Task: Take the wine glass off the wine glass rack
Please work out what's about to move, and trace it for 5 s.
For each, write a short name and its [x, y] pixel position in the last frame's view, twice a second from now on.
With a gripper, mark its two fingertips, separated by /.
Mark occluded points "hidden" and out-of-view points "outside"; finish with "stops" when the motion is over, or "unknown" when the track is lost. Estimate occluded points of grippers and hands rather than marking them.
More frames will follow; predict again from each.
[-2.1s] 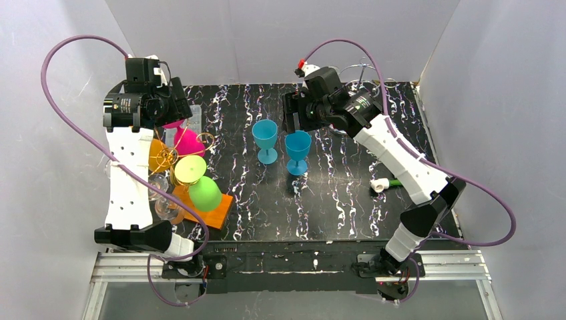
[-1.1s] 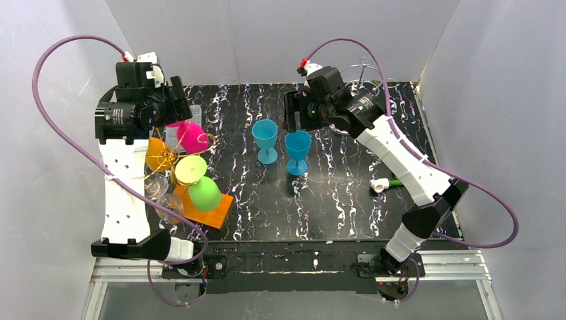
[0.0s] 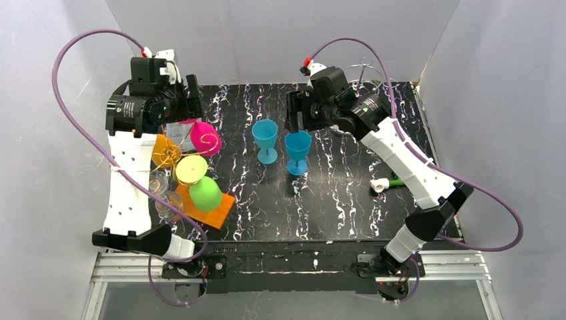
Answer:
pink wine glass: [201, 136] [193, 138] [181, 137] [181, 122] [204, 107] [245, 90] [264, 78] [274, 76] [303, 89] [338, 124] [343, 166]
robot's left gripper: [180, 111]/[203, 108] [170, 119]/[194, 116] [157, 115]/[183, 111] [158, 96]/[184, 92] [190, 83]/[212, 78] [219, 71]/[234, 59] [233, 67]/[242, 52] [238, 79]/[249, 61] [254, 107]/[278, 109] [249, 127]/[279, 140] [205, 120]/[239, 128]
robot's right gripper: [285, 126]/[308, 122] [285, 126]/[308, 122] [285, 126]/[308, 122] [284, 126]/[308, 122] [273, 117]/[297, 113] [280, 89]/[292, 97] [291, 72]/[290, 78] [293, 74]/[293, 74] [329, 84]/[329, 84] [344, 150]/[344, 150] [333, 160]/[333, 160]

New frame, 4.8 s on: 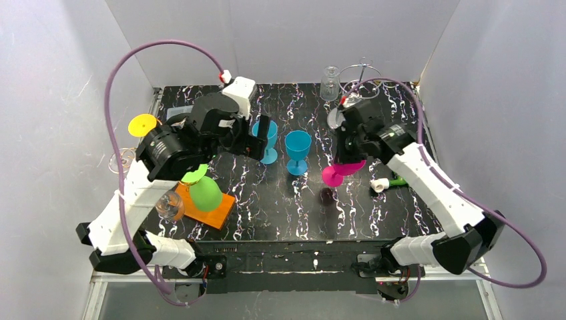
pink wine glass: [345, 167] [339, 163] [334, 159] [331, 156] stops
robot's left gripper: [237, 128]/[268, 140] [193, 116]/[227, 120] [187, 109]/[221, 110] [181, 110]/[215, 110] [128, 121]/[166, 111] [120, 122]/[153, 109] [124, 126]/[155, 112] [130, 126]/[158, 112] [130, 128]/[159, 115] [135, 128]/[157, 117] [135, 124]/[158, 113]
robot's right gripper: [337, 161]/[337, 161] [330, 159]/[330, 159] [322, 152]/[325, 152] [314, 144]/[332, 141] [313, 139]/[340, 135] [308, 143]/[334, 138] stops

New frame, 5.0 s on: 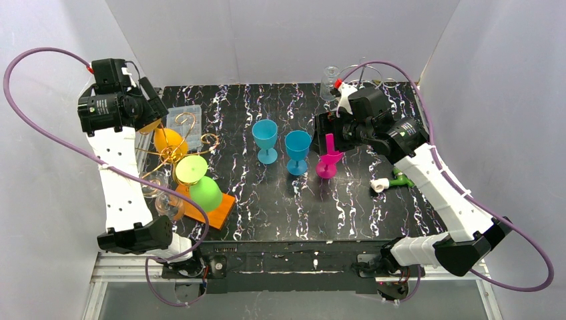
orange wine glass: [165, 141] [165, 143] [158, 144] [146, 142] [144, 122] [173, 99] [204, 90] [223, 101] [243, 103] [257, 102] [272, 104]
robot's left gripper: [139, 124]/[161, 113] [137, 128]/[161, 116] [127, 133]/[151, 120] [115, 126]/[140, 114] [114, 103]/[139, 91] [159, 74]/[182, 65] [178, 78]/[199, 69] [195, 92]/[212, 83] [217, 91]/[228, 80] [225, 95]/[232, 84] [233, 109]/[245, 98]
robot's right gripper: [310, 147]/[335, 141] [311, 147]/[336, 141] [311, 146]/[336, 140] [311, 146]/[336, 140] [312, 147]/[337, 141] [309, 142]/[334, 137] [299, 128]/[323, 125] [281, 122]/[298, 122] [279, 104]/[285, 107] [280, 102]/[280, 102] [298, 103]/[298, 103]

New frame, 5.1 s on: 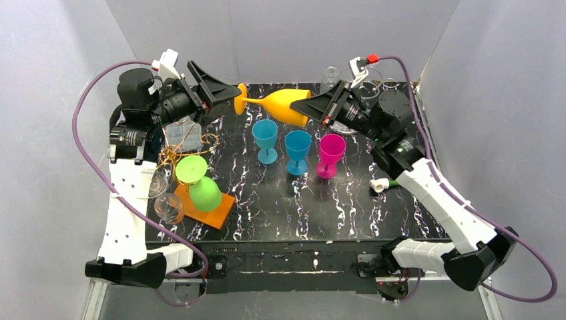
orange wine glass: [276, 104] [345, 114] [380, 157] [364, 158] [358, 160] stops
robot's left gripper: [231, 106]/[242, 93] [240, 124]/[261, 124] [231, 135]/[260, 142] [190, 132]/[225, 136] [171, 131]/[208, 133] [170, 132]/[207, 134] [164, 134]/[202, 135] [173, 148]/[209, 149] [181, 157]/[216, 158] [178, 161]/[212, 162] [182, 164]/[212, 165]
robot's right gripper: [292, 103]/[292, 103] [349, 114]/[349, 114] [368, 158]/[368, 158] [352, 151]/[352, 151] [350, 154]/[350, 154] [348, 158]/[356, 157] [348, 144]/[371, 144] [341, 142]/[370, 140] [338, 143]/[366, 141] stops

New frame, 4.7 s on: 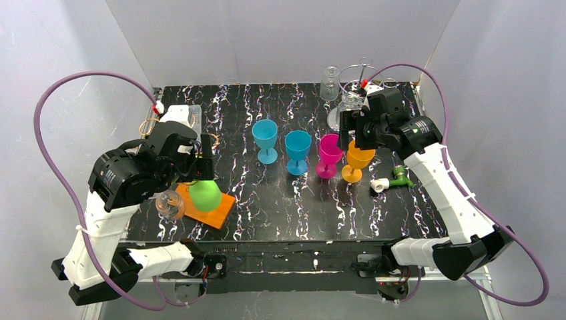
green wine glass: [200, 186] [200, 186] [199, 187] [198, 189] [194, 186] [193, 182] [197, 179] [213, 179] [244, 161] [265, 133] [276, 118]
robot's left gripper: [181, 164]/[212, 164] [183, 165]/[209, 165] [184, 164]/[210, 166] [178, 169]/[204, 171] [171, 167]/[197, 168] [176, 158]/[203, 159] [185, 154]/[211, 157] [205, 153]/[230, 157] [234, 122]/[258, 124] [238, 97]/[259, 93] [247, 93]/[263, 85]
robot's right gripper: [338, 144]/[366, 142] [339, 143]/[366, 141] [338, 144]/[366, 143] [338, 144]/[366, 143] [338, 145]/[365, 144] [338, 145]/[365, 144] [337, 145]/[364, 144] [322, 142]/[345, 142] [306, 138]/[316, 147] [305, 117]/[305, 130] [304, 107]/[298, 118]

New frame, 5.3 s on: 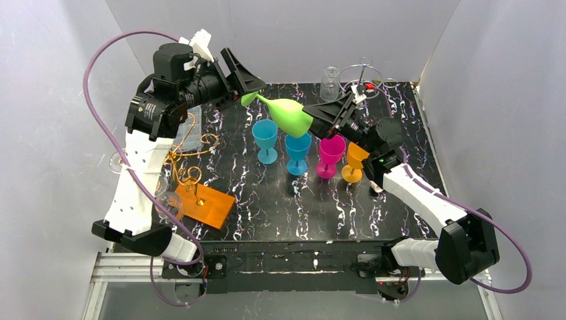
green wine glass: [281, 115] [292, 108] [338, 97] [389, 132] [403, 150] [391, 156] stops
robot's left gripper: [249, 93]/[265, 84] [258, 96]/[272, 82] [247, 114]/[265, 108] [242, 127]/[264, 130] [236, 129]/[260, 135] [231, 131]/[256, 138] [231, 132]/[256, 138] [231, 133]/[256, 139] [207, 141]/[236, 145] [143, 152]/[179, 146] [138, 168]/[175, 160]
robot's right gripper: [304, 107]/[299, 116] [307, 103]/[307, 103] [349, 95]/[349, 95] [399, 124]/[399, 124] [404, 135]/[404, 135] [383, 146]/[383, 146] [383, 151]/[385, 152] [377, 137]/[394, 145] [377, 133]/[404, 143] [338, 158]/[365, 158] [319, 166]/[345, 160]

